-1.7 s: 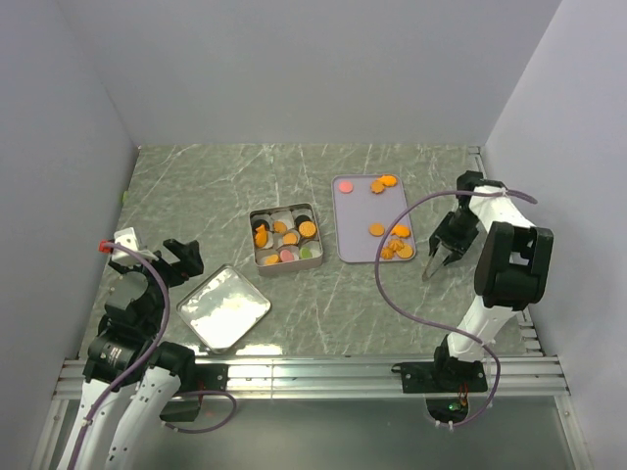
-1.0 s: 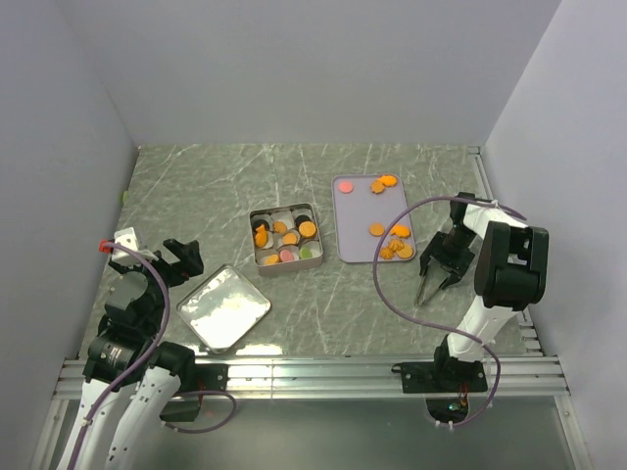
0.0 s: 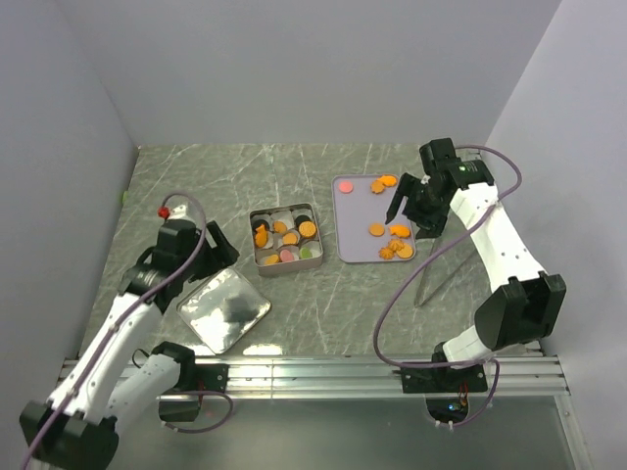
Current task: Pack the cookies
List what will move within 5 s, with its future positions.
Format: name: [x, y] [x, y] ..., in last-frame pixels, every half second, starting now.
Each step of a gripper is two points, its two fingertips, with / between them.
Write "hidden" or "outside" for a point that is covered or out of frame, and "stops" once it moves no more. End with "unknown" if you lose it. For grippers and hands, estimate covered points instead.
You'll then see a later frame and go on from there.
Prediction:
pink tin lid with rabbit picture: [223, 308] [223, 308] [223, 308] [223, 310] [216, 305] [209, 266] [229, 184] [244, 157] [249, 155] [249, 154] [251, 149]
robot's left gripper: [211, 265]/[237, 253] [223, 284]/[244, 271] [228, 290]/[246, 280] [231, 284]/[244, 277] [240, 275]/[241, 275] [224, 231]/[224, 231] [227, 158]/[227, 158] [225, 125]/[225, 125] [219, 132]/[219, 132] [220, 132]/[220, 132] [220, 125]/[220, 125]
robot's right gripper: [389, 222]/[416, 236] [388, 222]/[416, 236] [387, 226]/[414, 239] [384, 227]/[411, 239] [382, 223]/[408, 234] [371, 196]/[395, 210] [316, 152]/[322, 176] [293, 134]/[282, 154] [281, 133]/[268, 147] [276, 124]/[263, 134] [274, 133]/[260, 146]

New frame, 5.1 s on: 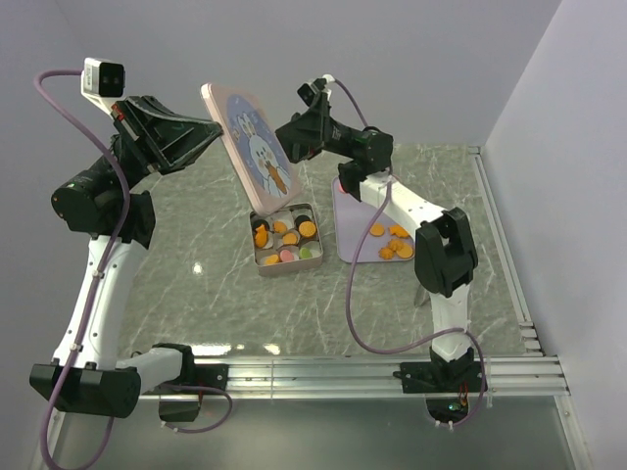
pink tin lid with rabbit picture: [252, 148] [257, 145] [264, 137] [289, 122] [292, 165] [303, 203] [289, 228] [280, 216] [277, 221] [279, 228] [288, 231]
robot's left gripper: [220, 124]/[220, 124] [216, 123]/[216, 123] [219, 125]/[212, 126] [239, 158]/[240, 147] [233, 195]/[242, 184] [227, 213]/[241, 202] [232, 225]/[246, 215] [237, 225]/[249, 215] [242, 241]/[254, 232] [252, 248]/[263, 240] [257, 246]/[267, 239]
robot's right gripper: [274, 133]/[261, 146] [274, 140]/[263, 146] [280, 136]/[276, 137] [315, 116]/[314, 117] [300, 148]/[300, 150] [308, 209]/[309, 210] [293, 220]/[294, 220] [287, 209]/[287, 210] [282, 215]/[283, 216] [287, 224]/[287, 225] [290, 229]/[305, 238]

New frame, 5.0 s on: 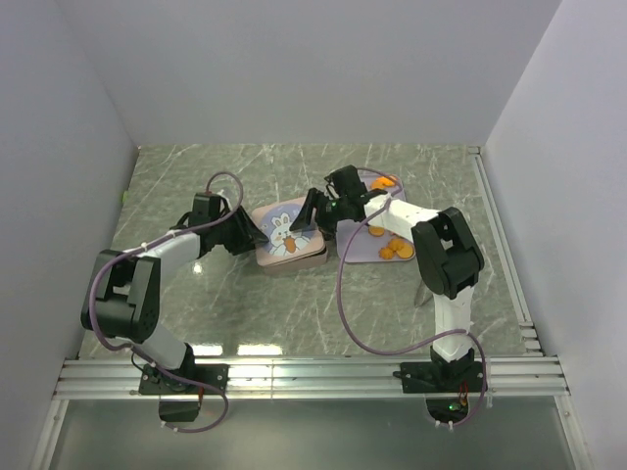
square tin filled with cookies: [291, 239] [292, 238] [294, 237] [295, 237] [296, 236] [288, 234] [284, 230] [288, 228] stops
robot's left gripper: [257, 246]/[267, 239] [258, 244]/[269, 237] [261, 242]/[271, 235] [264, 240]/[275, 234] [265, 238]/[276, 232] [255, 235]/[268, 228] [253, 227]/[267, 219] [256, 220]/[272, 211] [259, 212]/[276, 201] [261, 211]/[279, 200] [263, 212]/[282, 202]
robot's right gripper: [290, 229]/[305, 238] [306, 230]/[325, 237] [344, 209]/[363, 218] [335, 214]/[340, 217] [331, 230]/[333, 232] [320, 236]/[322, 237] [318, 239]/[320, 241] [330, 231]/[332, 232] [324, 196]/[334, 202] [310, 205]/[312, 207] [320, 204]/[321, 205]

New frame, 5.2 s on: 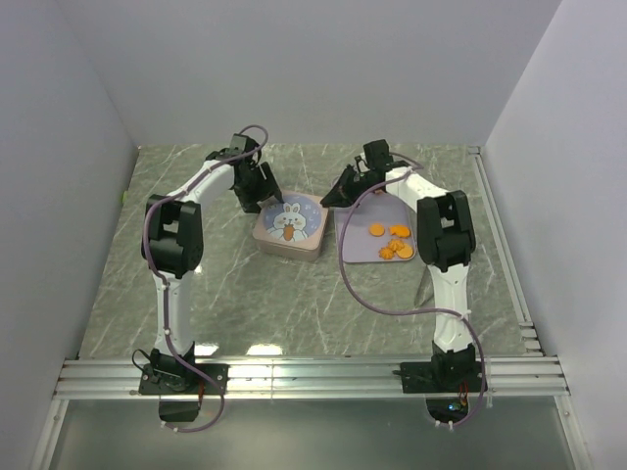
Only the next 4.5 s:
pink tin lid with rabbit picture: [291, 220] [291, 220] [291, 220] [289, 220] [280, 218] [271, 216] stops
square tin filled with cookies: [291, 226] [291, 226] [291, 226] [289, 226] [280, 224] [271, 223] stops
robot's left gripper: [264, 213]/[283, 202] [248, 215]/[267, 203] [230, 213]/[250, 199] [220, 217]/[240, 201] [218, 215]/[238, 199] [211, 216]/[232, 200] [192, 206]/[214, 190] [156, 181]/[183, 156] [165, 199]/[191, 178] [151, 229]/[182, 213]
robot's right gripper: [321, 203]/[323, 204] [329, 195]/[339, 203] [318, 220]/[331, 228] [310, 220]/[324, 227] [299, 217]/[313, 224] [301, 215]/[319, 225] [332, 185]/[354, 192] [369, 197]/[394, 205] [377, 199]/[402, 209] [377, 201]/[402, 211]

